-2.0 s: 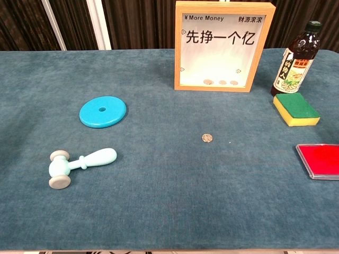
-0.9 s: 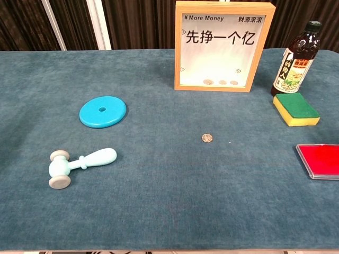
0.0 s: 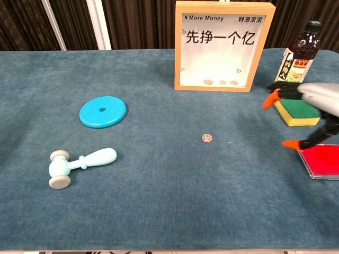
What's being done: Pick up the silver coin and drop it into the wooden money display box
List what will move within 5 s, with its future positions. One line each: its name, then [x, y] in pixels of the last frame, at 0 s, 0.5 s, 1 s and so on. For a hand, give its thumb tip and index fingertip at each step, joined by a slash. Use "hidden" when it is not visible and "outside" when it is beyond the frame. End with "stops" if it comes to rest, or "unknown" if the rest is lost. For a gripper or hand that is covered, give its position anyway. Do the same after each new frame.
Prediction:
silver coin: [207, 138] [207, 138] [207, 138] [207, 138] [207, 138] [207, 138] [206, 138] [205, 137] [207, 137] [211, 138] [217, 118]
right robot hand: [283, 143]/[264, 107] [246, 143]/[232, 117] [226, 149]/[216, 131] [215, 147]/[207, 131] [215, 148]/[207, 133] [216, 149]/[207, 136] [214, 149]/[205, 136] [211, 149]/[203, 136] [210, 144]/[205, 136] [212, 137]/[209, 134] [217, 117]/[216, 114]

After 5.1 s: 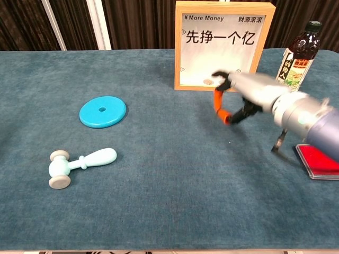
silver coin: [218, 113] [238, 23] hidden hidden hidden hidden hidden hidden hidden [227, 0] [226, 1]
right robot hand: [219, 112]/[217, 109] [239, 20]/[238, 17] outside outside outside outside outside outside outside [227, 0]/[226, 0] [226, 0]/[226, 0]

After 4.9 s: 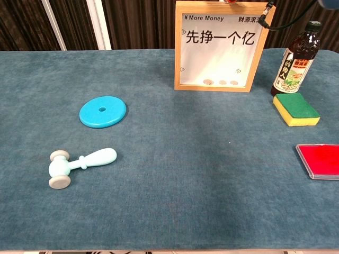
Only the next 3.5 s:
silver coin: [226, 1] [227, 2] [185, 80] [192, 80] stops
right robot hand: [226, 0]/[226, 0] [227, 0]/[227, 0] [227, 1]/[226, 0] outside [260, 0]/[253, 0] outside outside outside

